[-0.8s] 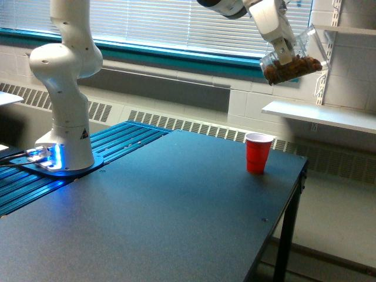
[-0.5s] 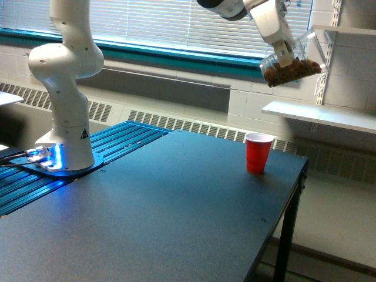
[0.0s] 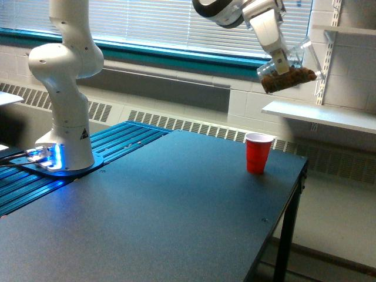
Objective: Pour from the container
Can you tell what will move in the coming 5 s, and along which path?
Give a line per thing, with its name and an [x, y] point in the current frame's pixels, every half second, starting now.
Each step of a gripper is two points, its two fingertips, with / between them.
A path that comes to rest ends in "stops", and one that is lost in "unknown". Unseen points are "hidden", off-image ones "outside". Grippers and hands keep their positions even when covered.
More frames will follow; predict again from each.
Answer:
clear plastic container: [291, 67] [282, 70] [274, 74] [265, 78] [252, 87] [242, 94] [239, 100] [237, 105] [236, 109] [239, 111] [241, 112]
brown food pieces: [287, 80] [277, 82] [271, 85] [262, 88] [250, 96] [240, 103] [237, 108] [233, 113] [233, 117] [236, 119] [238, 120]
gripper: [283, 73]/[284, 73] [274, 77]/[274, 77] [270, 78]/[269, 78] [261, 83]/[260, 83] [247, 91]/[246, 92] [238, 98]/[237, 98] [235, 102]/[234, 102] [232, 109]/[231, 109] [234, 112]/[233, 112] [236, 114]/[235, 114] [239, 115]/[237, 115]

